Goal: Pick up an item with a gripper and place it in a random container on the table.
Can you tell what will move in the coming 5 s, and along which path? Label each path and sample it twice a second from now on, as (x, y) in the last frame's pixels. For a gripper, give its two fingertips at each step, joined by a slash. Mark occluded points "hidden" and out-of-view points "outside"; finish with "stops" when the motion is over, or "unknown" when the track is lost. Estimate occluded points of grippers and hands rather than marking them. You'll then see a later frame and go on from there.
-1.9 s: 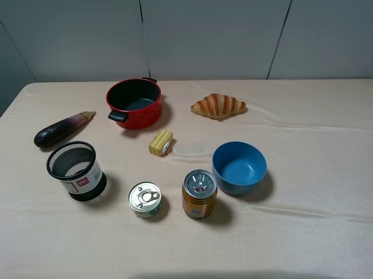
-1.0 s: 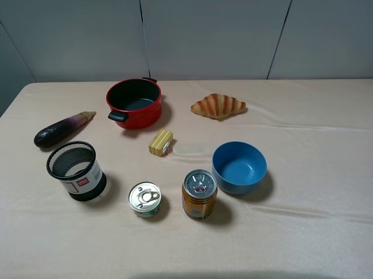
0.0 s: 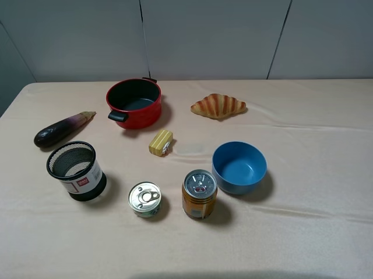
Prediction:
black robot gripper: outside outside outside outside (340, 84)/(336, 74) (299, 100)/(294, 90) (268, 123)/(261, 113) (242, 161)/(235, 151) (226, 192)/(225, 171) (210, 210)/(208, 182) (205, 216)/(204, 184)

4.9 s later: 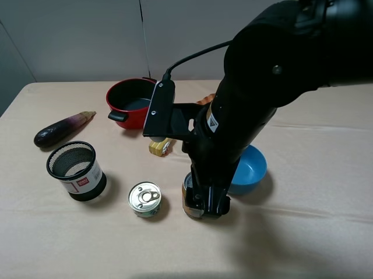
black robot gripper: (205, 216)/(205, 184) (204, 220)/(203, 185) (207, 227)/(205, 189) (213, 236)/(209, 194) (210, 237)/(206, 194) (208, 237)/(204, 194) (206, 238)/(202, 194) (203, 227)/(200, 194) (203, 222)/(200, 194) (202, 217)/(200, 190) (201, 210)/(199, 183)

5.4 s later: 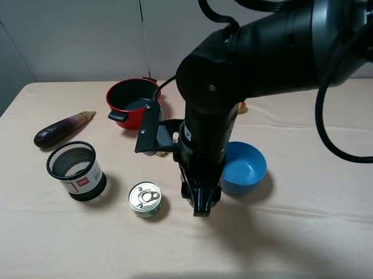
orange drink can: (199, 183) (188, 163) (170, 138) (148, 126) (116, 121) (78, 123) (50, 134) (53, 138) (60, 144) (66, 151) (66, 151)
black robot gripper: (200, 204)/(199, 177) (188, 183)/(189, 156) (170, 155)/(173, 129) (144, 141)/(152, 117) (110, 135)/(123, 113) (69, 137)/(86, 116) (39, 147)/(57, 125) (46, 153)/(61, 131) (54, 159)/(67, 137) (61, 166)/(73, 144) (61, 166)/(73, 144)

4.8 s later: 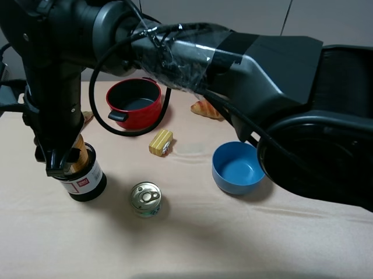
orange drink can: (66, 152) (65, 151) (65, 152) (67, 156) (69, 159) (69, 161) (69, 166) stops
black robot gripper: (62, 167)/(73, 145) (60, 166)/(72, 144) (59, 167)/(71, 145) (62, 171)/(74, 149) (64, 174)/(76, 152) (63, 175)/(76, 152) (58, 183)/(75, 145) (58, 183)/(75, 145) (64, 183)/(75, 145) (74, 176)/(86, 136) (118, 181)/(130, 138)

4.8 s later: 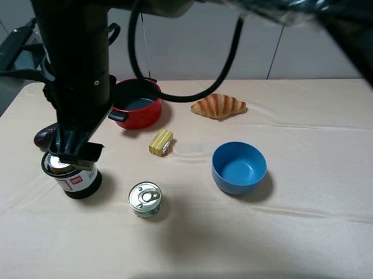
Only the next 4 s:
black robot gripper: (82, 169)/(96, 128) (157, 194)/(167, 149) (231, 226)/(234, 177) (293, 262)/(301, 181) outside outside outside outside outside

